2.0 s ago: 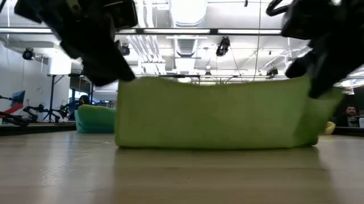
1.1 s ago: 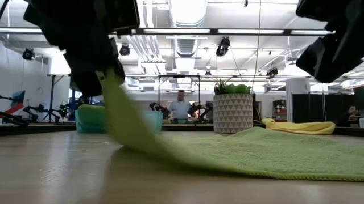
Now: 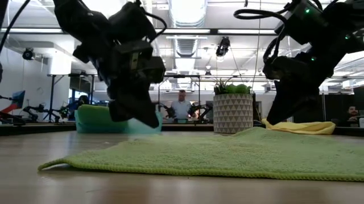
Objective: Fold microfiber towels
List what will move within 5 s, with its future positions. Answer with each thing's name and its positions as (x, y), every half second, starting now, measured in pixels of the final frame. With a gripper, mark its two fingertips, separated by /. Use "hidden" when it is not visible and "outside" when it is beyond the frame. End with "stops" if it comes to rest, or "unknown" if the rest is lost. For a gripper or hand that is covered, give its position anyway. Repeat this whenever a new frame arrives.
green microfiber towel: (230, 155) (225, 155) (209, 155) (206, 154) (203, 151) stops
robot's left gripper: (155, 125)/(155, 125) (132, 145)/(132, 145) (118, 148)/(118, 148) (120, 145)/(120, 145) stops
robot's right gripper: (268, 122)/(269, 123) (271, 124)/(273, 126) (255, 119)/(257, 122) (243, 141)/(245, 141) (230, 110)/(230, 110) (206, 89)/(210, 95) (199, 102)/(204, 109) (203, 110)/(207, 114) (202, 119)/(206, 124) (200, 122)/(204, 127) (207, 125)/(207, 125)

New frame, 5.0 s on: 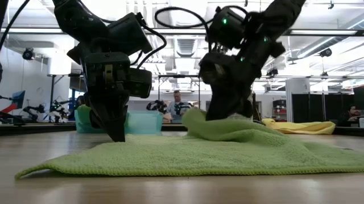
green microfiber towel: (202, 148) (209, 149) (215, 149) (222, 149) (222, 149) (222, 149) (222, 150) (239, 138) (246, 135) (247, 134) (246, 131)
robot's left gripper: (119, 145)/(119, 145) (119, 145)/(119, 145) (121, 145)/(121, 145) (146, 121)/(146, 121) (111, 79)/(111, 79) (122, 97)/(110, 91) (108, 180)/(86, 190) (111, 79)/(111, 79) (137, 68)/(136, 68) (157, 105)/(149, 101) (128, 166)/(116, 170)
robot's right gripper: (207, 125)/(207, 125) (244, 121)/(244, 121) (253, 123)/(255, 123) (253, 83)/(253, 91) (361, 65)/(337, 83) outside/(355, 139) outside/(346, 165) outside outside outside outside

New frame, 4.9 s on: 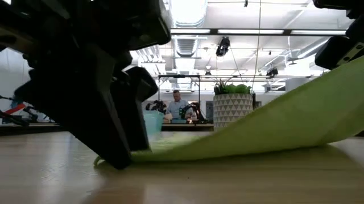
green microfiber towel: (247, 134) (242, 118) (262, 162) (242, 150) (230, 143) (228, 143) (227, 141) (223, 138) (213, 133) (196, 130) (190, 113)
robot's left gripper: (138, 160)/(121, 165) (111, 103)/(109, 102) (123, 79)/(121, 77) (163, 71)/(162, 69) (216, 64)/(216, 45) (266, 95)/(276, 56) (296, 93)/(311, 49) (271, 114)/(286, 50) (211, 129)/(221, 43) (120, 101)/(116, 63) (82, 51)/(82, 50)
robot's right gripper: outside outside outside outside outside outside (341, 61)/(341, 61) (329, 65)/(329, 65) (332, 69)/(332, 69) stops

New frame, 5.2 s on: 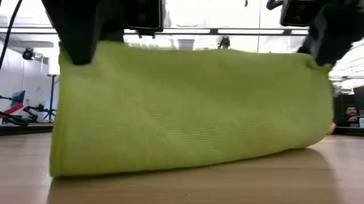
green microfiber towel: (188, 107) (185, 114) (180, 122) (171, 130) (172, 138) (176, 142) (176, 142) (176, 142) (169, 141) (159, 138) (159, 138)
robot's left gripper: (80, 62)/(80, 61) (91, 107)/(91, 107) (82, 102)/(82, 102) (73, 120)/(73, 120) (94, 128)/(94, 128) (105, 115)/(101, 116) (186, 98)/(186, 96) (244, 114)/(244, 114) (222, 136)/(222, 136) (180, 117)/(180, 117) (162, 132)/(162, 132)
robot's right gripper: (315, 68)/(315, 68) (266, 74)/(266, 74) (251, 85)/(251, 85) (242, 107)/(242, 107) (234, 119)/(234, 119) (225, 83)/(225, 87) (268, 40)/(267, 49) (291, 7)/(290, 19) (284, 16)/(285, 27) (272, 23)/(273, 31) (269, 18)/(270, 27)

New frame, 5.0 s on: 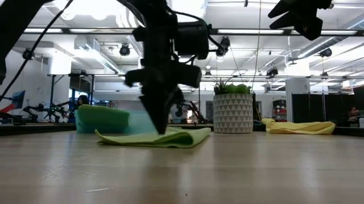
green microfiber towel: (159, 138) (199, 142) (199, 142) (199, 142) (199, 142) (200, 142) (203, 142) (206, 142) (206, 138) (204, 123) (214, 111)
robot's left gripper: (162, 132)/(162, 132) (206, 126)/(206, 126) (165, 30)/(165, 30) (107, 65)/(95, 61) (155, 107)/(127, 114) (159, 119)/(133, 122) (151, 156)/(123, 161) (139, 196)/(131, 202) (153, 145)/(153, 145) (156, 97)/(156, 97) (187, 71)/(187, 71)
robot's right gripper: (269, 18)/(270, 27) outside/(284, 10) outside (313, 17)/(305, 29) (312, 16)/(307, 29) (311, 12)/(306, 26) (311, 15)/(308, 28) (311, 11)/(308, 25) (310, 8)/(306, 23) (274, 27)/(268, 40) (275, 68)/(256, 77)

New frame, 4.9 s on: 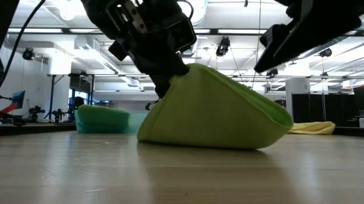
green microfiber towel: (213, 112) (216, 111) (215, 111) (219, 108) (221, 109) (224, 111) (226, 113) (216, 115) (206, 118) (200, 115) (189, 115)
robot's left gripper: (185, 74)/(185, 74) (195, 71)/(195, 71) (201, 70)/(201, 70) (201, 70)/(201, 70) (197, 29)/(197, 29) (189, 19)/(189, 19) (169, 78)/(169, 78) (168, 84)/(168, 84) (164, 87)/(164, 87) (164, 80)/(164, 80) (159, 73)/(159, 73)
robot's right gripper: (274, 60)/(257, 70) (275, 87)/(252, 97) (261, 120)/(253, 118) (261, 93)/(260, 93) (302, 45)/(302, 45) (275, 51)/(275, 51) (248, 83)/(248, 83) (230, 91)/(230, 91) (225, 55)/(223, 58) (223, 101)/(223, 103) (216, 126)/(217, 128)

